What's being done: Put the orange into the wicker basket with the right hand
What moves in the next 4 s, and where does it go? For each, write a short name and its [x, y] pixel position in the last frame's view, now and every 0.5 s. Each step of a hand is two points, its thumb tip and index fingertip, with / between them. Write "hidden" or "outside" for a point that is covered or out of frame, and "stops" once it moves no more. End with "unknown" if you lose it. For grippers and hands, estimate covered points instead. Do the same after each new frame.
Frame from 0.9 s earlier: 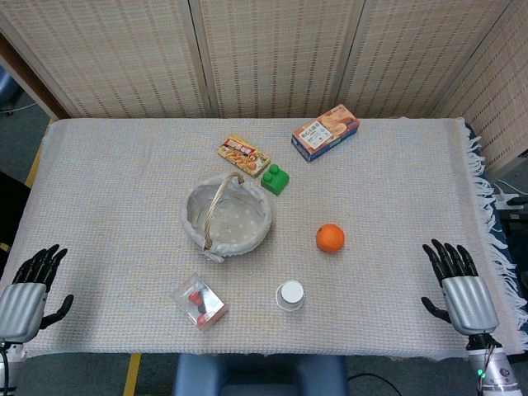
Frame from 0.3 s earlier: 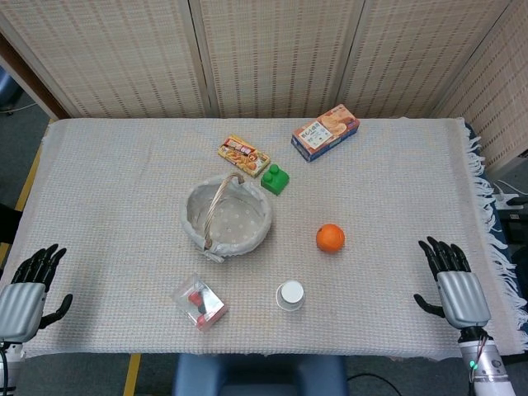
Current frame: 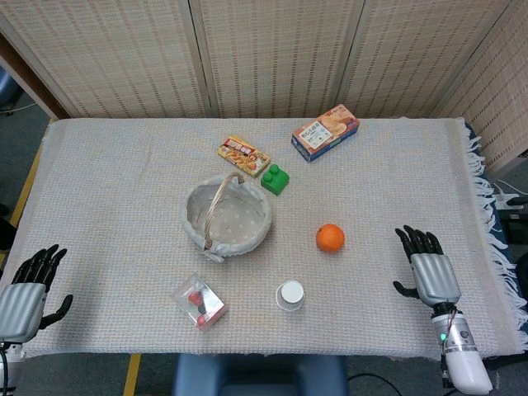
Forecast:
orange: [330, 238] [330, 238] [330, 238] [318, 241] [291, 216] [243, 227] [239, 217] [232, 217] [224, 226]
right robot hand: [394, 283]/[396, 229] [332, 266]/[332, 218] [314, 260]/[317, 213] [307, 253]/[311, 212] [279, 229]/[283, 192] [233, 242]/[231, 208] [246, 240]/[243, 195] [290, 250]/[285, 198] [345, 266]/[336, 214]

